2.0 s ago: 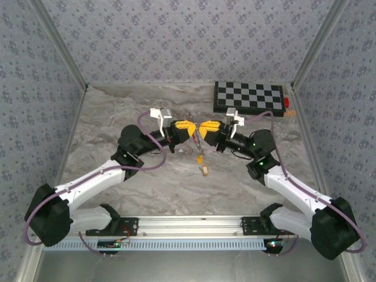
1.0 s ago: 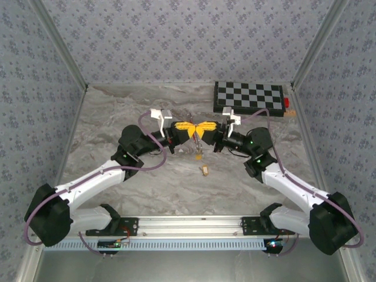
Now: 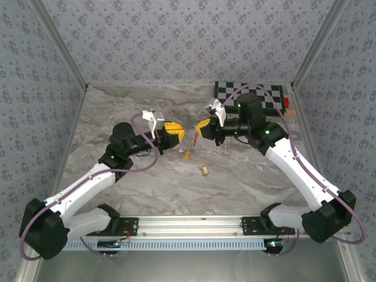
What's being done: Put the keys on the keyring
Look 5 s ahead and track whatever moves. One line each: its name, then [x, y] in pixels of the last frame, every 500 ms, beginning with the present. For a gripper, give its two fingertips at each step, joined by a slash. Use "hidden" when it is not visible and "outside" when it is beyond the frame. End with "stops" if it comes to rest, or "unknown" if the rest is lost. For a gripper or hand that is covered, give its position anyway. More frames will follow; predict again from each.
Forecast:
metal keyring with red sleeve: [195, 136] [189, 144] [194, 143] [191, 144] [190, 143] [192, 141] [194, 139] [197, 136] stops
key with yellow tag: [187, 155] [196, 170] [190, 161] [190, 165] [196, 169] [199, 169] [199, 165] [199, 161] [201, 157] [200, 157] [200, 164]
robot's left gripper: [181, 127]/[184, 131] [186, 134]/[188, 138] [191, 138]/[193, 142] [191, 138]/[192, 140] [193, 142]/[193, 142] [193, 134]/[193, 134] [195, 130]/[195, 130] stops
robot's right gripper: [196, 129]/[196, 129] [194, 140]/[194, 140] [194, 139]/[194, 139] [193, 140]/[193, 140] [195, 144]/[196, 138] [206, 140]/[209, 135] [203, 132]/[205, 127] [201, 132]/[203, 128] [199, 131]/[202, 127] [198, 130]/[199, 129] [199, 131]/[200, 130]

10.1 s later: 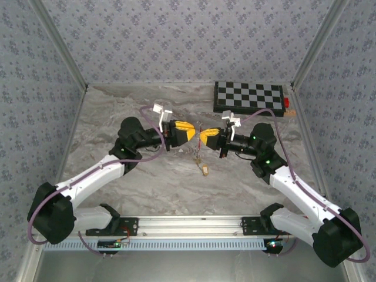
metal keyring with red sleeve: [200, 138] [199, 139] [201, 139] [199, 141] [198, 142] [199, 141] [195, 139] [183, 136] [177, 141] [175, 149] [172, 147]
key with yellow tag: [198, 162] [200, 165] [197, 164] [199, 168] [198, 166] [197, 163] [195, 160] [191, 155] [191, 159] [183, 169] [182, 166]
robot's left gripper: [194, 127]/[195, 130] [197, 130]/[198, 133] [199, 134]/[200, 135] [199, 134]/[200, 135] [200, 135]/[200, 135] [199, 135]/[199, 135] [197, 135]/[197, 135] [186, 132]/[186, 132] [181, 135]/[181, 135] [176, 144]/[176, 144] [171, 142]/[171, 143]
robot's right gripper: [200, 135]/[200, 135] [201, 135]/[201, 135] [201, 135]/[201, 135] [201, 135]/[201, 135] [201, 136]/[203, 133] [211, 135]/[214, 130] [213, 134]/[218, 129] [213, 140]/[221, 137] [210, 151]/[217, 148] [205, 168]/[210, 165] [201, 171]/[208, 167]

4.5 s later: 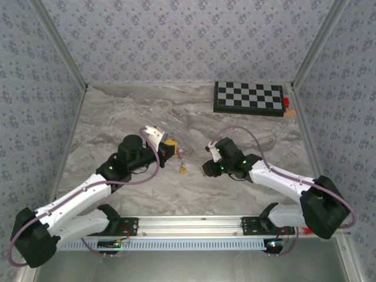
robot's right gripper: [205, 168]/[210, 165] [201, 171]/[208, 167] [202, 172]/[210, 169] [208, 173]/[216, 170] [217, 175]/[225, 173] [221, 170]/[228, 171] [218, 173]/[224, 174] [214, 173]/[219, 175] [214, 174]/[218, 175] [210, 173]/[214, 173] [210, 174]/[214, 174]

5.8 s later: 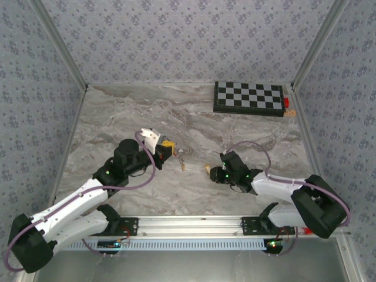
metal keyring with red sleeve: [170, 147] [171, 147] [171, 147] [171, 147] [171, 147] [172, 148] [177, 154] [183, 156] [187, 156] [187, 158] [185, 159]
key with yellow tag: [183, 166] [183, 167] [183, 166] [183, 167] [183, 166] [183, 167] [188, 174] [191, 177] [192, 178] [189, 180] [190, 181]
key with yellow and white tag: [209, 170] [209, 170] [209, 170] [209, 170] [213, 159] [215, 154] [210, 155] [205, 156] [202, 156] [200, 156] [197, 158]
robot's left gripper: [173, 144]/[173, 144] [174, 144]/[174, 144] [174, 144]/[174, 145] [174, 145]/[174, 145] [174, 145]/[174, 145] [174, 145]/[174, 145] [179, 154]/[179, 154] [185, 149]/[185, 149] [188, 152]/[188, 152] [188, 156]/[188, 156] [188, 158]/[188, 158]
robot's right gripper: [211, 174]/[216, 174] [210, 173]/[214, 173] [211, 174]/[213, 174] [212, 173]/[212, 173] [214, 156]/[214, 156] [214, 150]/[214, 150] [213, 149]/[213, 149] [203, 151]/[203, 151] [201, 156]/[201, 156] [199, 155]/[199, 155] [196, 157]/[196, 157]

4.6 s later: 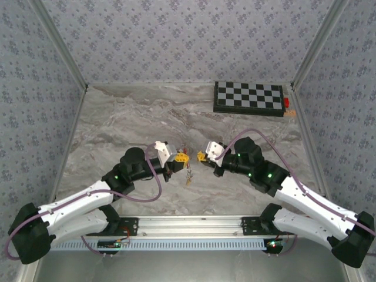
key with yellow and white tag: [200, 156] [197, 158] [197, 158] [195, 160] stops
robot's right gripper: [198, 156]/[198, 156] [196, 157]/[196, 157] [196, 158]/[196, 158] [195, 159]/[195, 159] stops

